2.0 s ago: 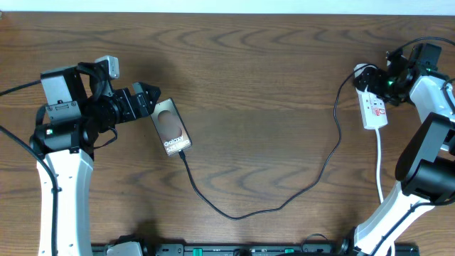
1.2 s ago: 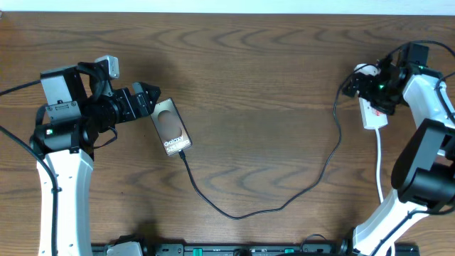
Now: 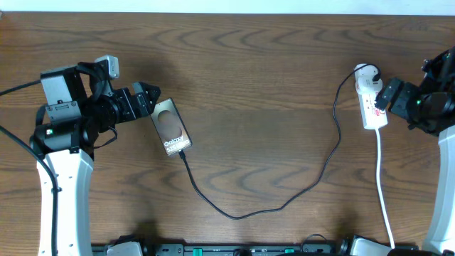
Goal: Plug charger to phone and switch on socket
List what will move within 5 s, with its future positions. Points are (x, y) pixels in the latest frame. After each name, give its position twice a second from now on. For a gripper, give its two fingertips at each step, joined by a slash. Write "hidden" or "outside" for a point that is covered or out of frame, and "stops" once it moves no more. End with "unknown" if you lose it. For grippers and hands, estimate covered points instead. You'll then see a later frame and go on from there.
robot's left gripper: (131, 95)/(159, 89) (131, 95)/(159, 89) (129, 104)/(157, 97) (114, 117)/(151, 113) (109, 125)/(149, 125) (109, 138)/(148, 137) (112, 148)/(148, 144) stops

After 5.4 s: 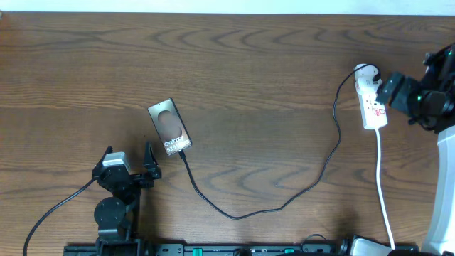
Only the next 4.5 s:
robot's right gripper: (381, 85)/(418, 103) (338, 57)/(379, 58) (319, 116)/(358, 110) (317, 144)/(355, 138) (319, 149)/(358, 142) stops

